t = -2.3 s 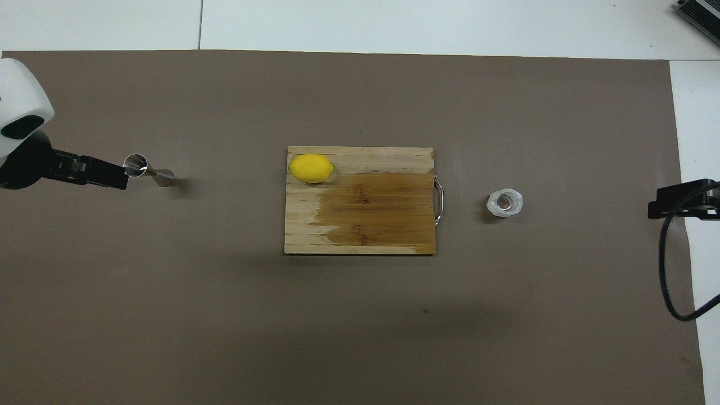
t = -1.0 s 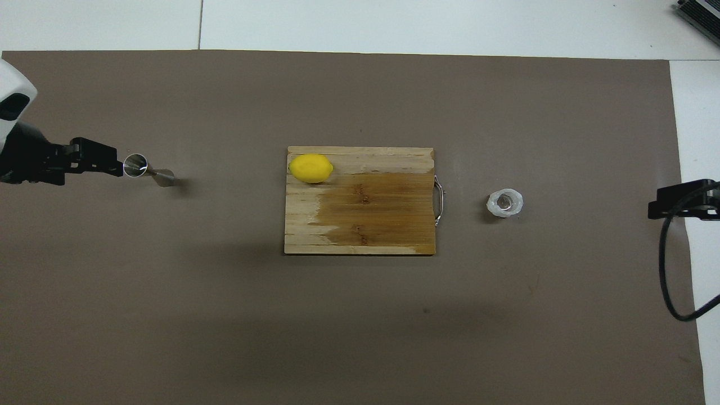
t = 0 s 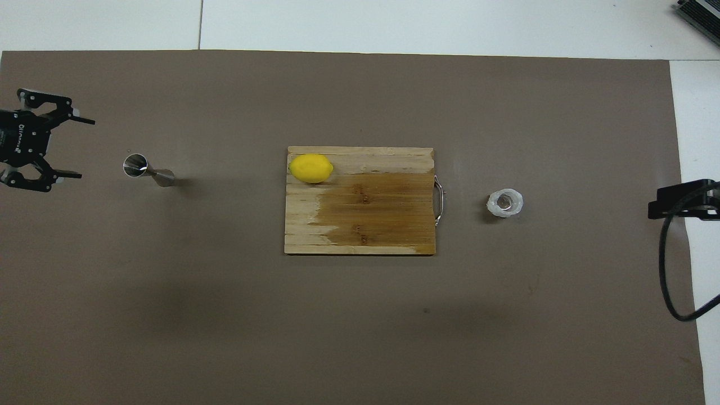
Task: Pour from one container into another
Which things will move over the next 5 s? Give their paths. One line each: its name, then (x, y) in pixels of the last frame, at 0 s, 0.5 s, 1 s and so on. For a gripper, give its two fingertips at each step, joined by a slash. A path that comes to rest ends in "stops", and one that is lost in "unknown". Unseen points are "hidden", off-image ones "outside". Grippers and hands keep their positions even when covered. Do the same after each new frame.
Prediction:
metal jigger: (147, 170) (147, 170) (147, 170) (147, 170) (147, 170) (146, 169) (137, 166) (164, 179) (200, 186) (242, 180) (288, 174)
robot's left gripper: (90, 122)/(77, 171) (89, 121)/(90, 168) (89, 134)/(97, 175) (129, 151)/(139, 187) (143, 155)/(158, 190) (147, 161)/(161, 186) (140, 162)/(144, 169) (157, 173)/(161, 182) (204, 181)/(207, 190) (245, 171)/(248, 181) (294, 168)/(297, 177)

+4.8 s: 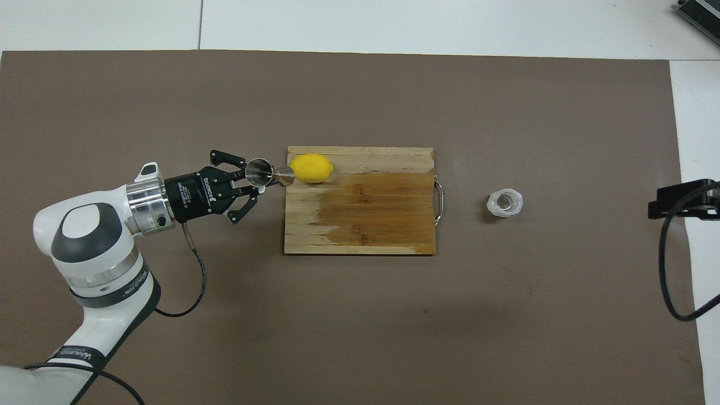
metal jigger: (268, 173) (317, 175) (350, 173) (356, 180) (366, 187) (376, 192) stops
robot's left gripper: (272, 167)/(275, 176) (318, 168)/(322, 177) (350, 169)/(353, 176) (356, 176)/(360, 183) (364, 183)/(368, 190) (371, 191)/(374, 198) (365, 185)/(375, 215) (359, 188)/(358, 230) (328, 194)/(303, 225) (240, 179)/(199, 193) (171, 168)/(119, 171)
robot's right gripper: outside/(654, 211) outside/(654, 211) outside/(654, 211) outside/(654, 211) outside/(654, 211) outside/(654, 211) outside/(654, 211) outside/(654, 211) outside/(654, 211) outside/(654, 213) (706, 243)/(641, 248)

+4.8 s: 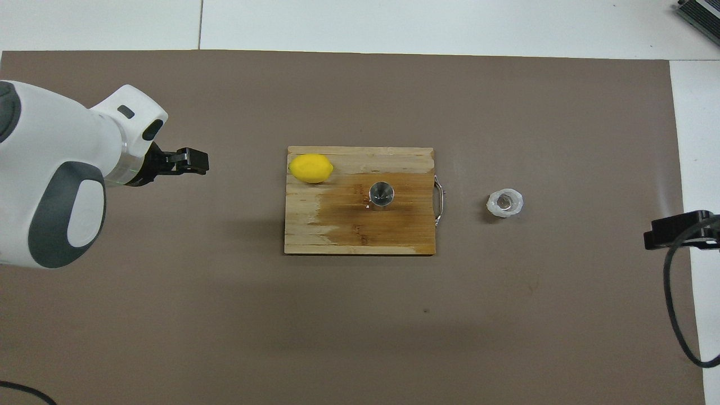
small clear glass cup: (505, 204) (505, 204) (505, 204) (505, 204) (505, 204) (505, 204) (505, 205) (499, 203) (469, 175) (418, 170) (406, 175)
robot's left gripper: (202, 167)/(155, 174) (102, 164)/(43, 164) (60, 151)/outside (73, 185)/(9, 182) (74, 181)/(11, 177) (74, 187)/(11, 182) stops
robot's right gripper: outside/(651, 241) (678, 217)/(626, 242) (619, 189)/(590, 229) (564, 167)/(554, 205) (540, 160)/(533, 199) (518, 183)/(516, 221) (504, 186)/(502, 224) (490, 193)/(489, 213) (461, 168)/(458, 189) (416, 164)/(410, 186) (411, 167)/(408, 190)

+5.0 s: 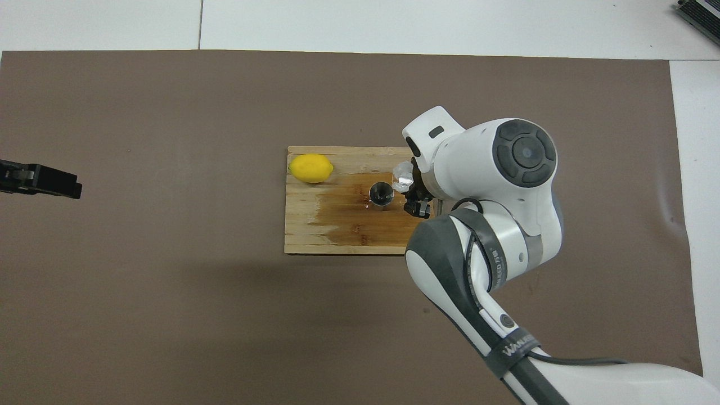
small clear glass cup: (406, 175) hidden hidden hidden hidden (439, 172) (509, 189) (512, 208) stops
robot's right gripper: (411, 167)/(407, 190) (407, 171)/(407, 195) (405, 173)/(407, 196) (405, 172)/(405, 195) (399, 169)/(396, 193) (435, 153)/(433, 176) (500, 179)/(499, 200) (504, 199)/(503, 219) (512, 179)/(507, 219) (539, 194)/(528, 231) (575, 203)/(541, 227)

